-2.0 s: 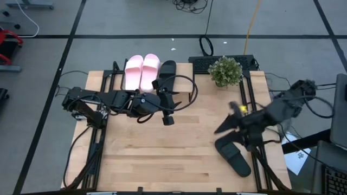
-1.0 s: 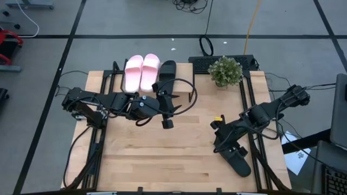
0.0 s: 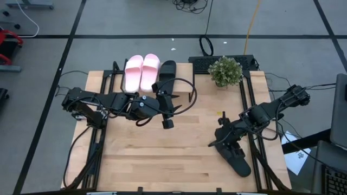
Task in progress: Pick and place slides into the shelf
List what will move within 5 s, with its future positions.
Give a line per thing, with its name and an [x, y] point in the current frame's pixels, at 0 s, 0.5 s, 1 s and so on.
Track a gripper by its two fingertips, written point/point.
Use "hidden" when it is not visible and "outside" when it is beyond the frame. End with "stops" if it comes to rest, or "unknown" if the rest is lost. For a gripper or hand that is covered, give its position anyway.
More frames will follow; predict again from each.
black slide sandal: [233, 157] [233, 157] [233, 157] [233, 157] [233, 157] [231, 155] [228, 151] [226, 148] [218, 136] [196, 103] [189, 73]
robot's left gripper: [179, 96]/[181, 105] [179, 96]/[181, 105] [181, 95]/[183, 103] [181, 95]/[184, 103] [181, 95]/[184, 103] [181, 95]/[184, 103] [181, 95]/[184, 103] [181, 95]/[184, 103] [175, 88]/[178, 96] [141, 69]/[147, 77] [139, 72]/[144, 80]
robot's right gripper: [221, 151]/[218, 144] [229, 154]/[227, 148] [234, 161]/[234, 155] [238, 160]/[237, 153] [236, 157]/[235, 151] [232, 152]/[232, 146] [230, 146]/[229, 141] [227, 141]/[227, 141] [220, 125]/[220, 125] [201, 93]/[201, 93] [196, 64]/[196, 64]

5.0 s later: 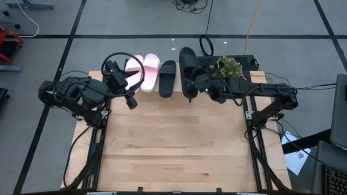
black slide sandal: [189, 73] [189, 63] [189, 53] [188, 50] [185, 59] [184, 66] [184, 69] [185, 71] stops
robot's left gripper: [139, 72]/[144, 80] [136, 68]/[142, 75] [136, 65]/[141, 72] stops
robot's right gripper: [196, 64]/[196, 64] [194, 52]/[194, 52] [196, 34]/[196, 34] [191, 47]/[191, 47] [186, 56]/[186, 56] [188, 58]/[188, 58] [190, 61]/[190, 61] [188, 61]/[189, 61] [189, 62]/[189, 62] [187, 65]/[188, 65] [186, 67]/[186, 66]

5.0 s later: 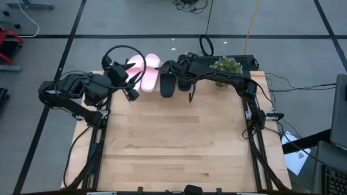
robot's left gripper: [135, 64]/[141, 71] [135, 64]/[141, 71] [135, 64]/[141, 72] [135, 64]/[141, 72] [135, 64]/[141, 72] [135, 64]/[141, 72] [135, 64]/[141, 72] [135, 64]/[141, 72] [131, 65]/[136, 73] [112, 86]/[113, 93] [113, 103]/[113, 110]
robot's right gripper: [186, 67]/[186, 66] [186, 67]/[186, 66] [186, 67]/[186, 66] [187, 68]/[187, 67] [187, 69]/[187, 68] [185, 72]/[187, 68] [185, 73]/[186, 69] [185, 72]/[187, 67] [187, 71]/[189, 66] [212, 74]/[215, 68] [221, 102]/[223, 96]

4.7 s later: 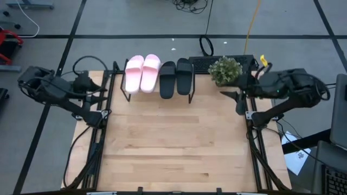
robot's left gripper: [109, 91]/[110, 98] [118, 112]/[117, 119] [122, 123]/[120, 130] [115, 120]/[111, 127] [124, 136]/[120, 142] [128, 128]/[125, 135] [133, 131]/[130, 138] [135, 127]/[133, 133] [136, 122]/[135, 128] stops
robot's right gripper: [218, 91]/[220, 85] [215, 112]/[216, 107] [209, 119]/[210, 114] [220, 123]/[219, 118] [221, 128]/[219, 123] [216, 121]/[215, 117] [216, 121]/[215, 117] stops

